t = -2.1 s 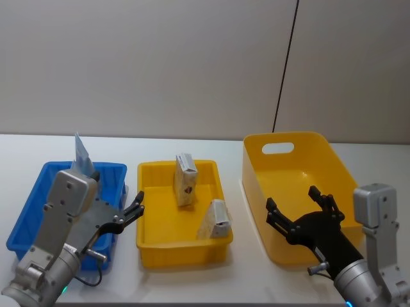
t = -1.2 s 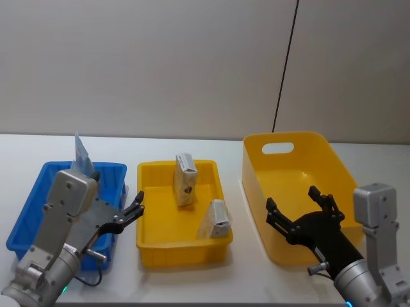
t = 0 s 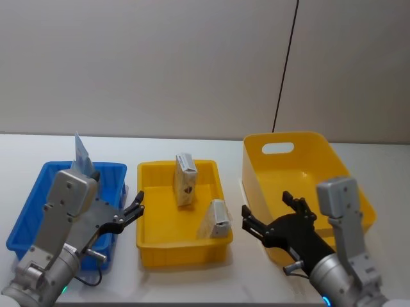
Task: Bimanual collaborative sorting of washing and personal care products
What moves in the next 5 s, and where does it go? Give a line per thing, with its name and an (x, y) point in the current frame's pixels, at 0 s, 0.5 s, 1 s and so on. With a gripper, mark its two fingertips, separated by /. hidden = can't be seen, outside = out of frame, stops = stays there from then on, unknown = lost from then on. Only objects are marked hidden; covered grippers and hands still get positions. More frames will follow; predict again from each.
small white carton: (215, 223) (215, 223) (215, 223) (215, 223) (212, 222) (211, 222) (210, 222) (210, 211) (212, 195) (247, 160) (290, 150)
robot's right gripper: (244, 208)/(283, 193) (221, 214)/(259, 202) (202, 219)/(239, 209) (195, 222)/(232, 213) (186, 221)/(222, 212) (187, 219)/(220, 211) (199, 216)/(216, 212) (202, 210)/(214, 206) (203, 182)/(214, 179) (241, 140)/(243, 140) (292, 114)/(294, 114)

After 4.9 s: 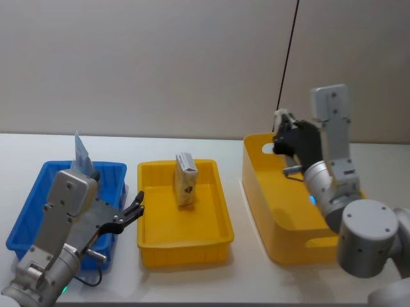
small white carton: (286, 139) (304, 193) (304, 226) stops
blue and white tube: (78, 204) (78, 204) (78, 204) (78, 204) (78, 204) (78, 204) (78, 204) (78, 204) (77, 204) (81, 198) (90, 179)
robot's left gripper: (99, 174)/(141, 195) (99, 174)/(141, 195) (99, 174)/(141, 195) (96, 173)/(137, 194) (63, 169)/(107, 186) (49, 173)/(92, 185) (55, 182)/(95, 191) (57, 190)/(92, 196) (68, 191)/(84, 194) (77, 179)/(85, 181) (83, 157)/(91, 159)
robot's right gripper: (283, 116)/(285, 116) (308, 126)/(322, 123) (301, 138)/(334, 130) (286, 137)/(328, 124) (281, 135)/(323, 122) stops

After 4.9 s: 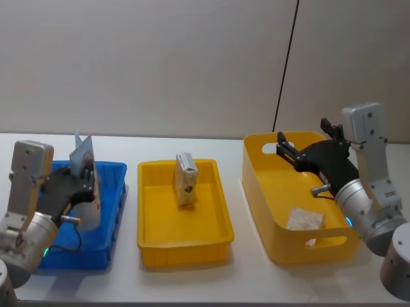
blue and white tube: (85, 184) (107, 159) (148, 136) (186, 122) (203, 116) (209, 113) (211, 112) stops
robot's left gripper: (81, 161)/(89, 163) (100, 135)/(108, 138) (145, 112)/(153, 115) (187, 97)/(194, 101) (206, 91)/(213, 96) (211, 90)/(218, 94) (212, 89)/(219, 94) stops
robot's right gripper: (279, 134)/(321, 120) (279, 134)/(321, 120) (279, 134)/(321, 120) (279, 134)/(321, 120) (275, 135)/(317, 120) (255, 139)/(294, 121) (227, 147)/(263, 125) (207, 150)/(240, 127) (193, 150)/(224, 127) (189, 145)/(213, 128) (189, 142)/(209, 127)

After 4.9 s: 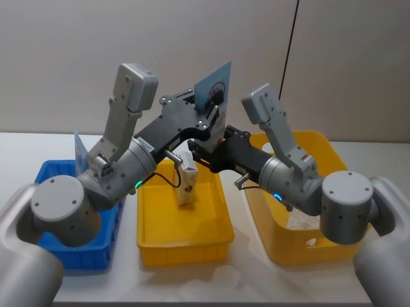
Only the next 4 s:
blue and white tube: (211, 113) (224, 106) (241, 101) (270, 104) (285, 121) (300, 137) (299, 156) (297, 175) (296, 194)
robot's left gripper: (213, 89)/(220, 94) (206, 82)/(230, 98) (199, 78)/(237, 103) stops
robot's right gripper: (189, 142)/(209, 128) (192, 138)/(212, 124) (215, 130)/(237, 120) (248, 132)/(270, 125) (277, 152)/(299, 145) (287, 168)/(309, 160) (288, 175)/(309, 168) (282, 179)/(315, 168) (285, 168)/(319, 159)

